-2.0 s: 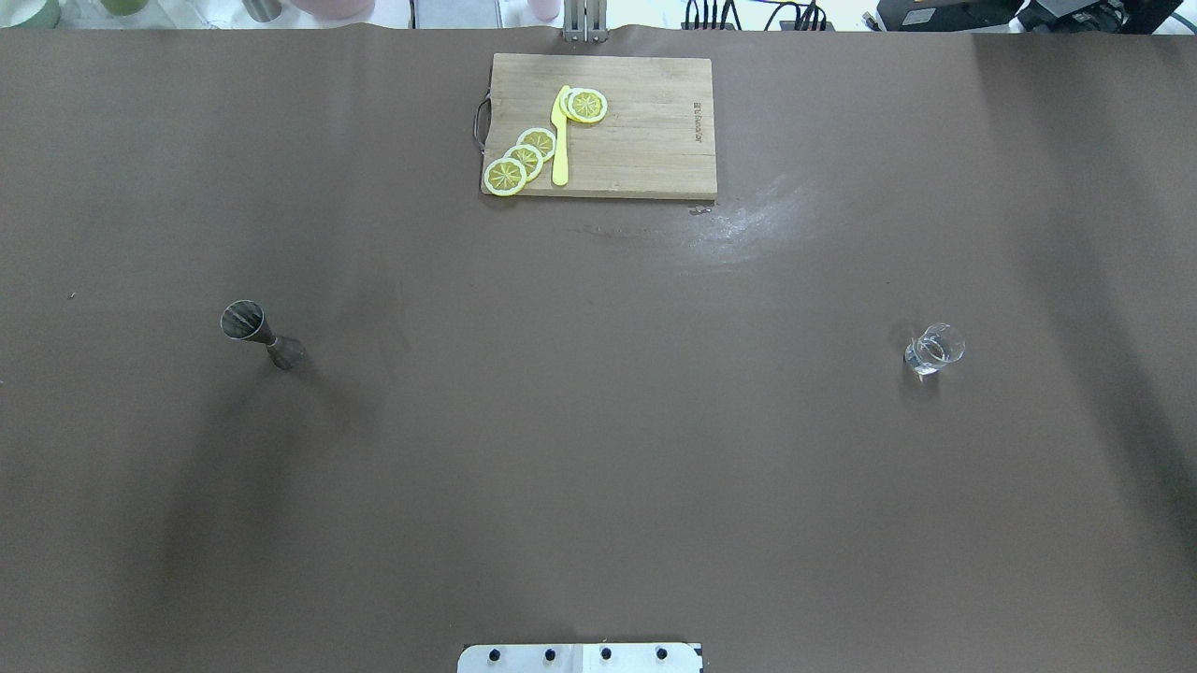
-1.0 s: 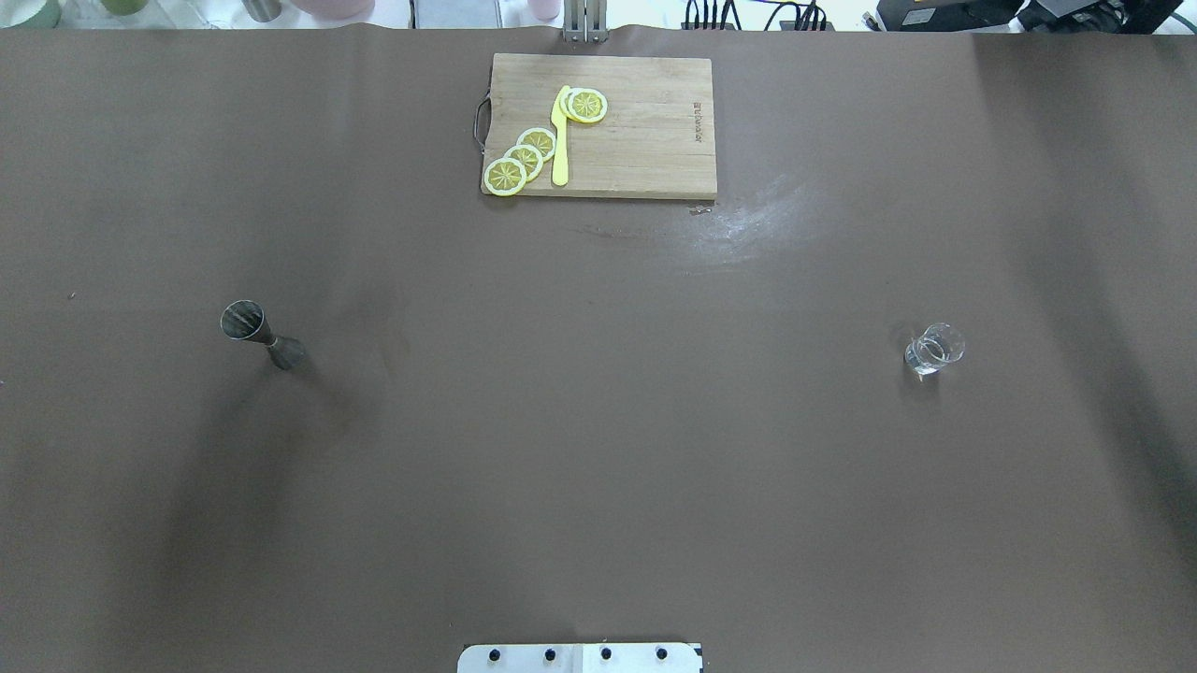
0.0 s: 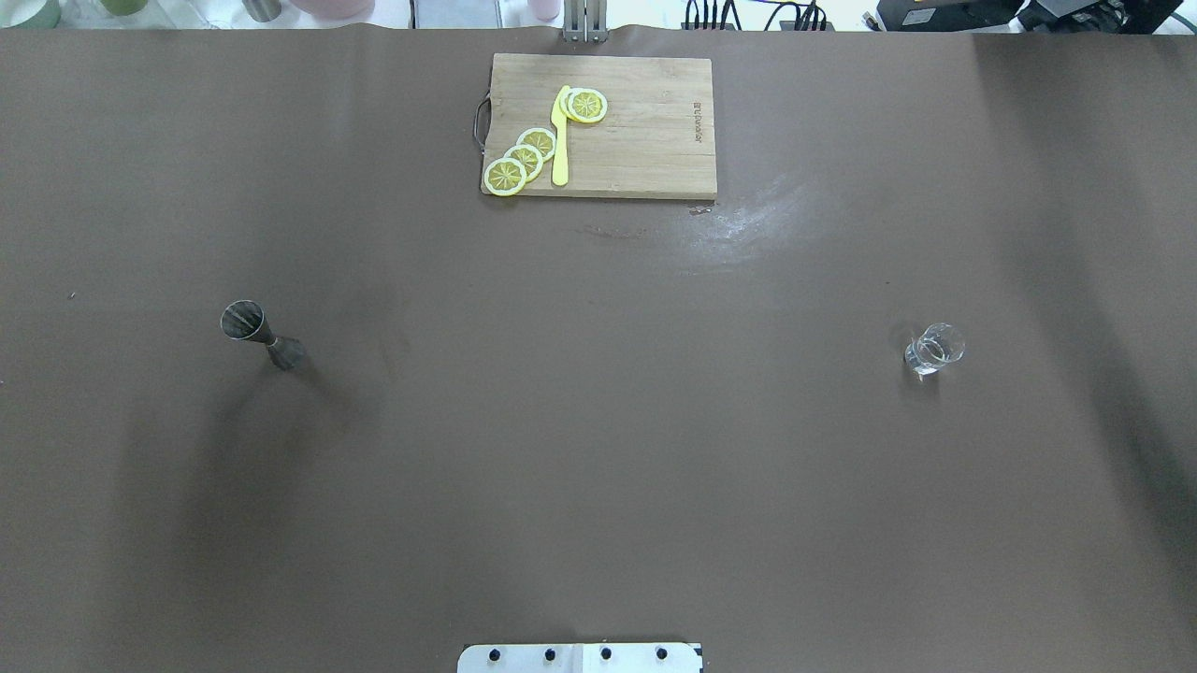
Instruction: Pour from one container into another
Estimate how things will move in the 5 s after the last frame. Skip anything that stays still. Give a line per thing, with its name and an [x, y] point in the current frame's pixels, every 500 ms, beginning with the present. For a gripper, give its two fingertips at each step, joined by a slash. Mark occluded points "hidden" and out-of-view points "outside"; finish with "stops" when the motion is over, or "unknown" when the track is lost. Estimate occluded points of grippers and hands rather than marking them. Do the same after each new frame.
robot's left gripper: outside outside outside outside/[25, 174] [24, 240]/[114, 227] [112, 283]/[198, 275] [183, 314]/[263, 310] [207, 329]/[283, 327] [228, 333]/[302, 330] [236, 337]/[307, 334] [240, 338]/[310, 336]
robot's right gripper: outside outside [1192, 257]/outside [1186, 281]/outside [1142, 291]/[1179, 242] [1064, 307]/[1088, 253] [1030, 335]/[1046, 280] [1015, 351]/[1026, 295] [985, 365]/[992, 308] [987, 373]/[990, 316] [977, 372]/[979, 315]

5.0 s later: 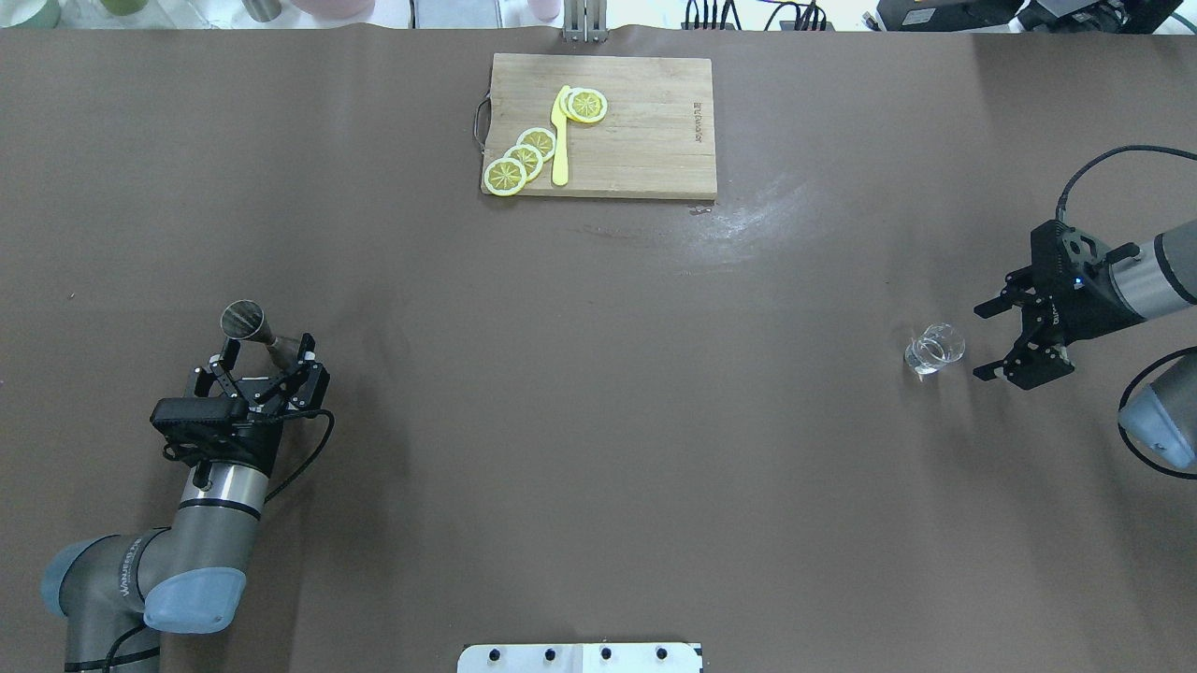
steel double-cone jigger: [262, 335] [262, 335] [262, 335] [262, 335] [262, 335] [262, 335] [260, 334] [266, 329] [280, 322] [295, 315] [357, 256]
robot's left gripper: [240, 337]/[310, 336] [237, 330]/[306, 329] [233, 325]/[301, 324] [236, 325]/[299, 324] [254, 321]/[295, 320] [258, 319]/[291, 319] [256, 320]/[288, 319] [260, 319]/[277, 319] [266, 317]/[282, 317] [305, 304]/[322, 304] [363, 247]/[380, 248]
robot's right gripper: [975, 371]/[977, 313] [965, 363]/[965, 306] [959, 359]/[959, 301] [964, 364]/[963, 306] [964, 369]/[961, 310] [949, 367]/[946, 309] [938, 365]/[934, 308] [937, 375]/[932, 317] [937, 380]/[932, 322] [926, 380]/[922, 323] [925, 383]/[921, 330]

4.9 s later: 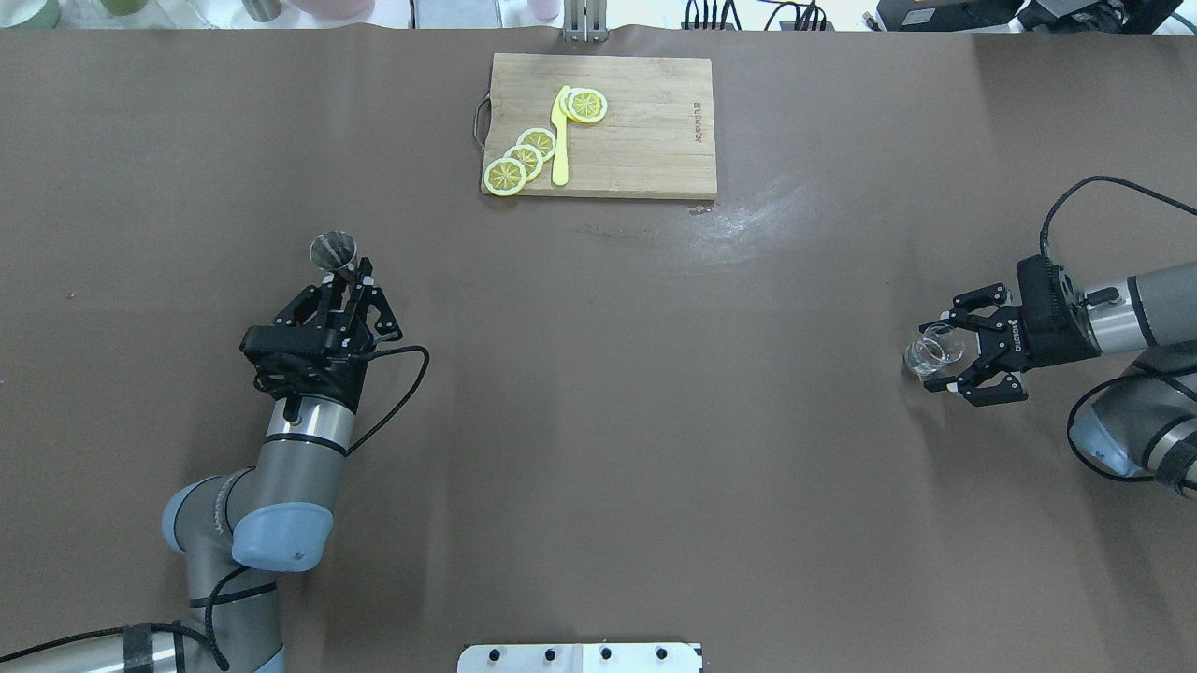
steel double-cone jigger: [346, 267] [407, 205] [461, 158] [524, 145] [582, 141] [629, 143] [667, 149] [684, 148] stops
small clear glass cup: [933, 350] [933, 350] [933, 355] [930, 348] [937, 299] [935, 258] [924, 229] [913, 188] [908, 149] [899, 143] [879, 123]
robot's left gripper: [350, 260]/[367, 261] [417, 196]/[435, 197] [462, 160]/[480, 161] [522, 147]/[540, 149] [578, 143]/[595, 146] [620, 152]/[636, 156] [644, 154]/[659, 161] [658, 150]/[672, 157] stops
robot's right gripper: [925, 383]/[921, 329] [925, 381]/[922, 334] [923, 375]/[921, 339] [918, 369]/[916, 337] [928, 320]/[926, 288] [925, 276]/[925, 245] [913, 253]/[916, 223] [901, 216]/[906, 184] [895, 174]/[901, 138] [889, 176]/[896, 137] [875, 161]/[881, 121]

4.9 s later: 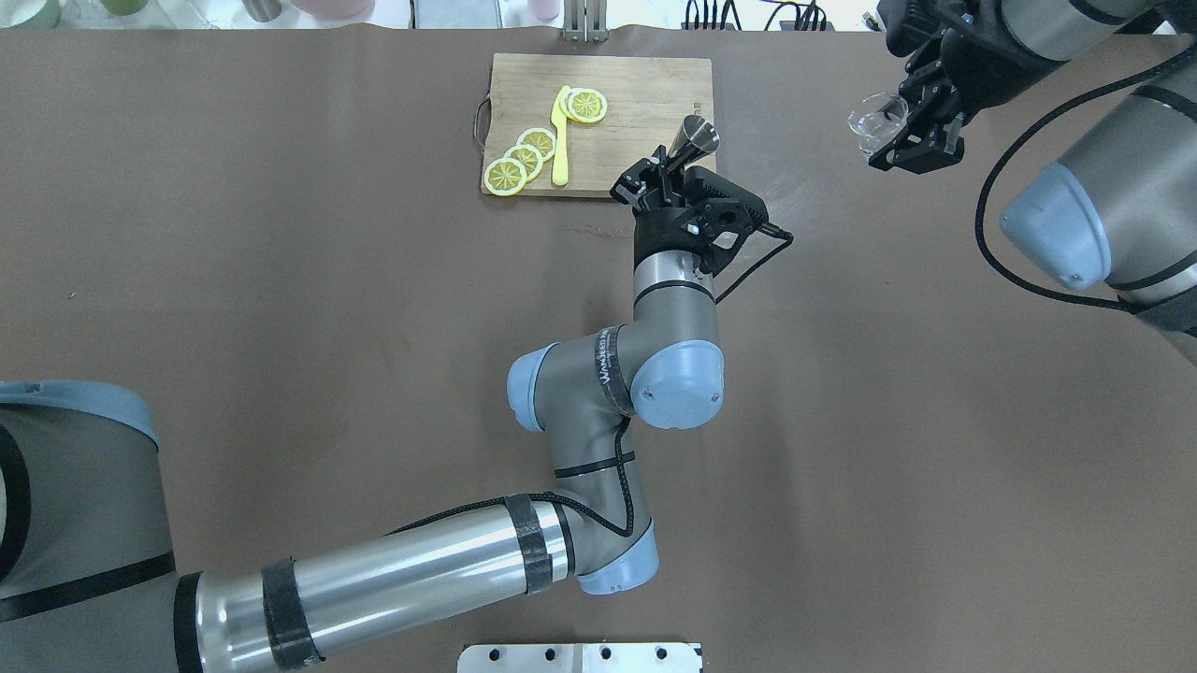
small clear glass cup: [881, 123] [870, 121] [854, 98] [826, 72] [801, 69] [778, 78] [756, 86] [747, 85] [746, 89] [744, 95] [744, 100]
robot's right gripper: [877, 161]/[883, 121] [870, 162]/[877, 122] [852, 135]/[862, 96] [825, 110]/[838, 70] [787, 99]/[801, 59] [764, 108]/[776, 68] [755, 123]/[767, 83] [752, 124]/[762, 85] [752, 127]/[762, 88] [751, 133]/[760, 94] [752, 137]/[759, 98]

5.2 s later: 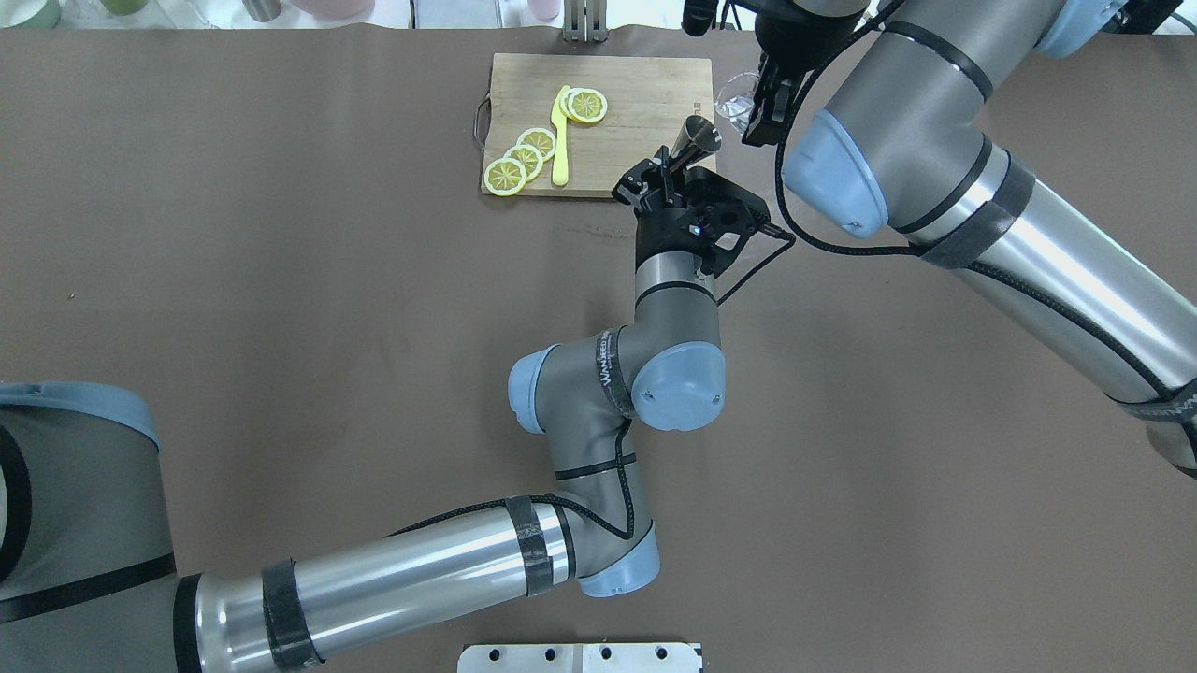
steel double-cone jigger: [688, 150] [690, 151] [690, 151] [690, 151] [690, 151] [690, 151] [690, 151] [691, 152] [697, 157] [708, 163] [717, 163]
small clear glass cup: [744, 101] [746, 101] [746, 107] [745, 112] [742, 117] [740, 122] [739, 124] [741, 126] [758, 133] [793, 138] [838, 125]
robot's left gripper: [663, 152]/[677, 159] [665, 154]/[679, 161] [665, 154]/[679, 162] [665, 154]/[679, 162] [665, 154]/[679, 162] [666, 154]/[680, 162] [666, 154]/[680, 162] [665, 154]/[679, 162] [671, 158]/[685, 165] [686, 168]/[700, 176] [693, 166]/[708, 173]
robot's right gripper: [752, 138]/[759, 99] [756, 136]/[762, 97] [758, 144]/[764, 104] [760, 151]/[764, 112] [759, 155]/[762, 115] [759, 160]/[762, 120] [761, 160]/[762, 120] [763, 161]/[765, 121] [776, 166]/[779, 125] [804, 172]/[809, 130] [847, 160]/[853, 116]

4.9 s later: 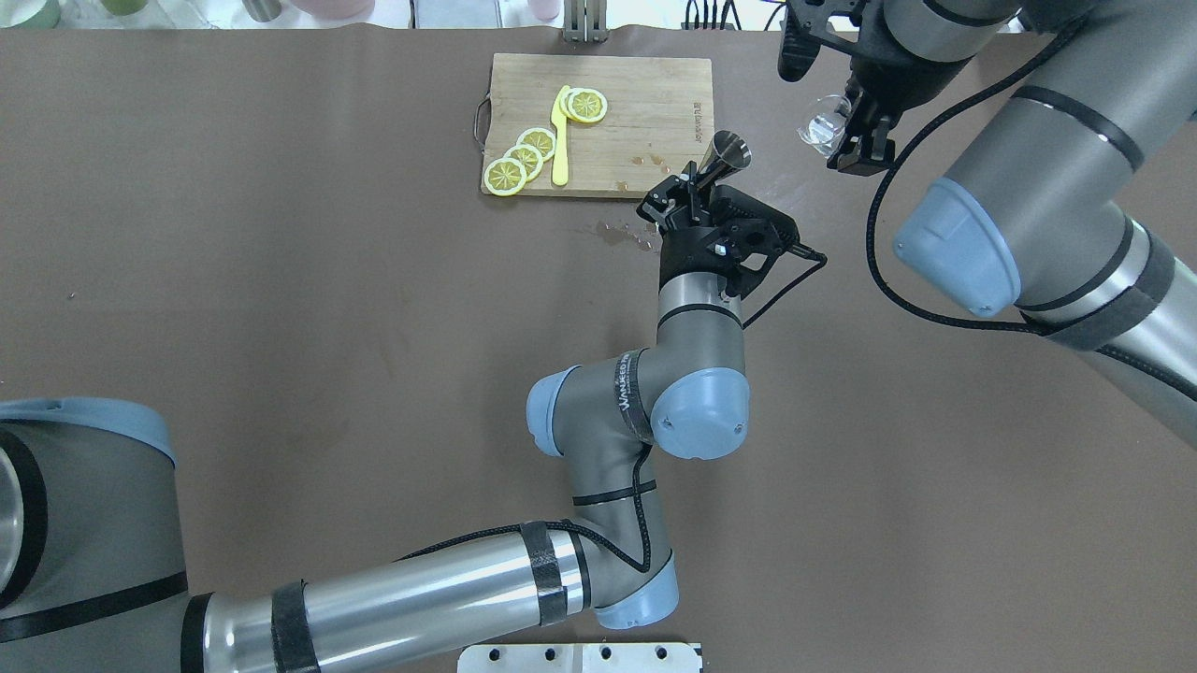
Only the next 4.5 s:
steel double-cone jigger: [716, 164] [721, 156] [690, 141] [626, 114] [548, 102] [461, 108] [327, 151] [207, 201] [163, 267] [133, 312]
small clear glass cup: [827, 125] [888, 122] [942, 118] [977, 112] [1003, 138] [1012, 176] [1022, 200] [1032, 219] [1025, 242] [1019, 258]
robot's left gripper: [692, 167]/[707, 174] [698, 160]/[714, 167] [671, 145]/[688, 153] [617, 118]/[634, 125] [545, 110]/[562, 117] [456, 119]/[473, 127] [333, 162]/[349, 168] [222, 204]/[239, 209] [167, 273]/[185, 275] [155, 318]/[172, 319]
robot's right gripper: [838, 162]/[844, 118] [889, 159]/[898, 117] [937, 156]/[948, 116] [970, 147]/[983, 108] [996, 170]/[1008, 132] [999, 207]/[1010, 172] [1007, 227]/[1018, 195] [1016, 243]/[1026, 212] [1019, 265]/[1029, 235] [994, 280]/[1005, 251]

